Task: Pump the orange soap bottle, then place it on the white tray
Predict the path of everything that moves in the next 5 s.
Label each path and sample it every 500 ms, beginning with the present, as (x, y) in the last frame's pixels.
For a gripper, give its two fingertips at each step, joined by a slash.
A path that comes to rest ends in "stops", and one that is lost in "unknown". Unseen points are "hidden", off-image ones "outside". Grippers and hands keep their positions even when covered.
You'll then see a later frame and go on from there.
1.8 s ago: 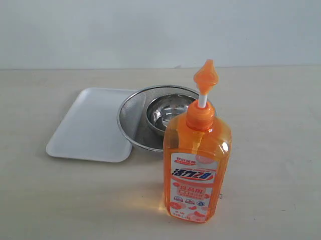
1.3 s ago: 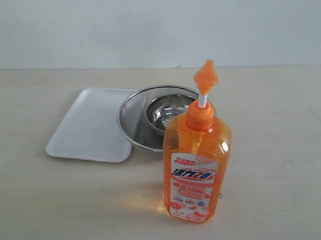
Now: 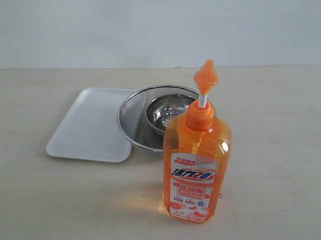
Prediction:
robot's right gripper: outside outside outside (257, 154)/(257, 154) (236, 176)/(240, 164) (223, 186)/(251, 145) (221, 182)/(243, 131) (218, 185)/(233, 131) (192, 192)/(197, 133) (182, 186)/(193, 130) (180, 188)/(192, 133)

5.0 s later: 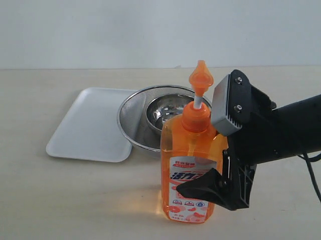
orange soap pump bottle: (193, 156) (192, 157) (191, 157) (191, 150) (205, 110) (271, 48) (309, 53) (274, 58) (249, 68) (244, 73) (240, 78)
robot's right gripper: (180, 188)/(192, 133) (181, 175)/(193, 136) (181, 172)/(192, 137) (177, 175)/(188, 141) (191, 124)/(209, 82) (266, 22)/outside (300, 24)/outside (266, 46)/(307, 32) (225, 60)/(259, 44) (223, 67)/(257, 53) (218, 68)/(250, 54)

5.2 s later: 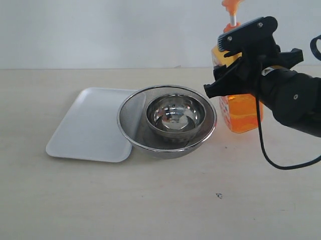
orange soap pump bottle: (238, 79) (235, 86) (234, 90) (234, 89) (234, 89) (234, 89) (234, 89) (234, 89) (233, 89) stops
robot's left gripper: outside outside outside outside outside outside outside outside outside outside outside/(237, 0)
robot's right gripper: (218, 69)/(250, 55) (215, 75)/(246, 61) (214, 81)/(244, 67) (214, 81)/(244, 67) (214, 81)/(244, 67) (214, 81)/(244, 67) (214, 81)/(244, 67) (214, 81)/(244, 67) (213, 81)/(243, 67) (211, 83)/(241, 68) (210, 85)/(239, 69)

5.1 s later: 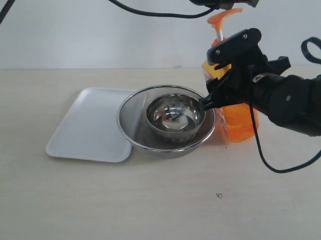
robot's left gripper: (233, 2)/(235, 3) (238, 4)/(241, 5) (241, 16)/(244, 16) (235, 18)/(237, 19) (233, 17)/(235, 18) (244, 28)/(246, 29) (224, 35)/(226, 36) (216, 29)/(218, 30) (198, 34)/(200, 35) outside (208, 6)/(209, 7)

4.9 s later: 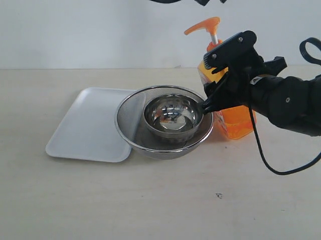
robot's left gripper: outside (210, 9)/(212, 10) (214, 17)/(216, 18) (211, 25)/(213, 26) (212, 27)/(214, 29) (212, 30)/(214, 31) (212, 30)/(214, 31) (208, 4)/(210, 5) outside (212, 15)/(214, 16) (215, 22)/(217, 23)

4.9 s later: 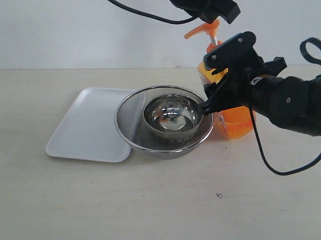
orange soap pump bottle: (227, 89) (227, 89) (227, 89) (226, 89) (227, 88) (228, 88) (229, 88) (205, 55) (182, 23) (131, 34) (85, 48)
robot's left gripper: (214, 21)/(216, 22) (214, 27)/(215, 29) (215, 34)/(217, 35) (212, 26)/(214, 28) outside outside outside stops
robot's right gripper: (207, 88)/(234, 71) (207, 88)/(234, 71) (207, 88)/(235, 71) (207, 88)/(235, 70) (207, 88)/(234, 70) (208, 88)/(235, 70) (211, 87)/(237, 67) (222, 38)/(255, 13) outside outside (51, 27)/(83, 11)

